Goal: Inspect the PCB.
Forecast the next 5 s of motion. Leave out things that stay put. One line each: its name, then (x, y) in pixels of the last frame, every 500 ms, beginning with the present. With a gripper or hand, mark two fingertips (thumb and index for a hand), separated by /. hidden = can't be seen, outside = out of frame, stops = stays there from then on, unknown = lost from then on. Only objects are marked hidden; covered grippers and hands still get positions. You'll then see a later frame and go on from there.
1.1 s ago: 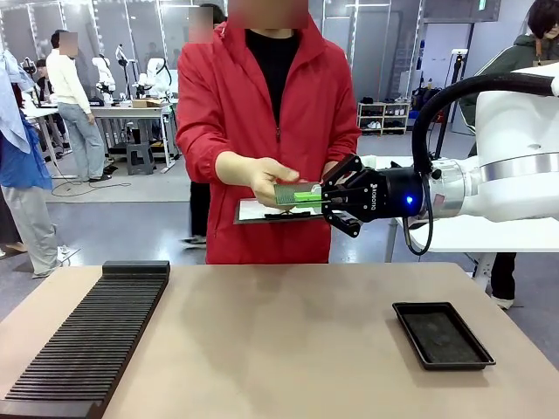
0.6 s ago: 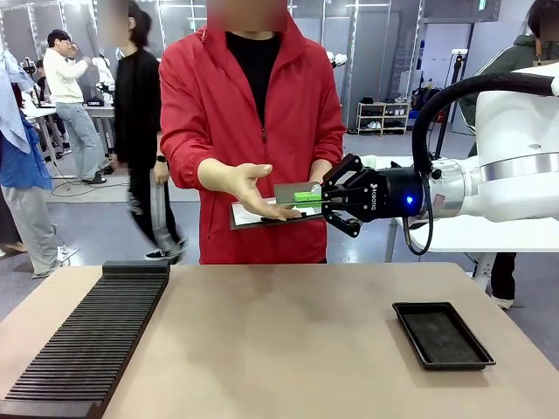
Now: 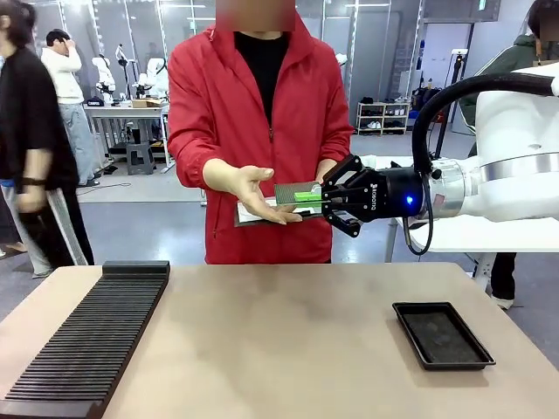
green circuit board: (298, 195) (302, 197) (331, 214) (383, 246) (427, 277) (445, 290) (444, 294) (440, 310) (433, 320) (431, 325) (433, 330)
clipboard with white paper: (283, 211) (289, 209) (297, 208) (291, 206) (268, 203) (262, 206) (265, 211) (265, 211) (280, 207) (290, 205) (273, 197)
reddish pen: hidden hidden hidden (286, 196) (266, 174) (253, 173) (250, 183) (264, 182) (262, 180) (277, 177) (278, 169)
hand on the left: (273, 172)/(286, 223) (276, 171)/(282, 213) (289, 184)/(285, 204) (295, 192)/(286, 199) (275, 175)/(271, 185) (261, 175)/(260, 185) (256, 185)/(256, 194) (270, 185)/(267, 194) (268, 182)/(267, 192) (283, 177)/(282, 187) (285, 173)/(284, 182)
hand on the right: (312, 192)/(306, 211) (324, 190)/(319, 211) (328, 191)/(325, 213) (319, 195)/(318, 212) (303, 193)/(302, 208) (294, 194)/(293, 210) (290, 197)/(291, 214) (292, 197)/(292, 214) (304, 194)/(305, 213) (313, 193)/(312, 210) (296, 187)/(293, 202)
robot's right gripper: (295, 201)/(295, 199) (295, 201)/(295, 199) (325, 223)/(325, 221) (393, 259)/(393, 258) (446, 297)/(445, 296) (449, 304)/(449, 303) (449, 308)/(449, 307) (446, 326)/(446, 326) (435, 337)/(435, 337) (435, 343)/(432, 340) (450, 345)/(427, 328)

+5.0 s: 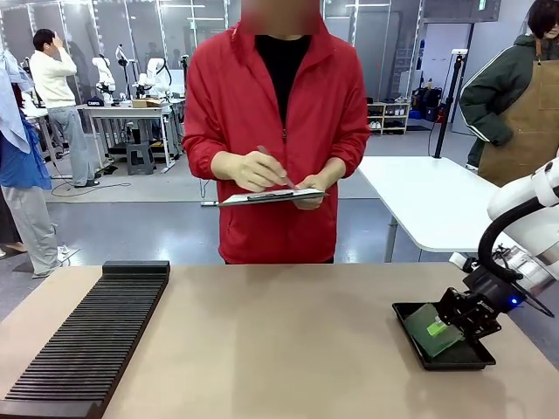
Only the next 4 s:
green circuit board: (433, 330) (436, 337) stops
clipboard with white paper: (273, 197) (274, 204) (272, 209) (269, 207) (275, 197) (273, 194) (285, 192) (278, 189) (269, 187)
reddish pen: (278, 169) (235, 166) (218, 167) (240, 175) (257, 186) (265, 189) (273, 188) (266, 185) (258, 182)
hand on the left: (285, 173)/(284, 182) (242, 168)/(240, 178) (226, 168)/(224, 178) (249, 177)/(247, 185) (269, 186)/(256, 189) (273, 186)/(264, 190) (278, 182)/(268, 186) (258, 179)/(259, 189) (238, 176)/(250, 193)
hand on the right: (296, 187)/(293, 202) (291, 190)/(291, 207) (287, 192)/(290, 210) (288, 191)/(288, 207) (297, 186)/(291, 197) (301, 184)/(292, 195) (310, 186)/(304, 198) (304, 184)/(298, 196) (296, 182)/(289, 194)
robot's right gripper: (450, 345)/(427, 328) (459, 345)/(429, 329) (473, 339)/(435, 324) stops

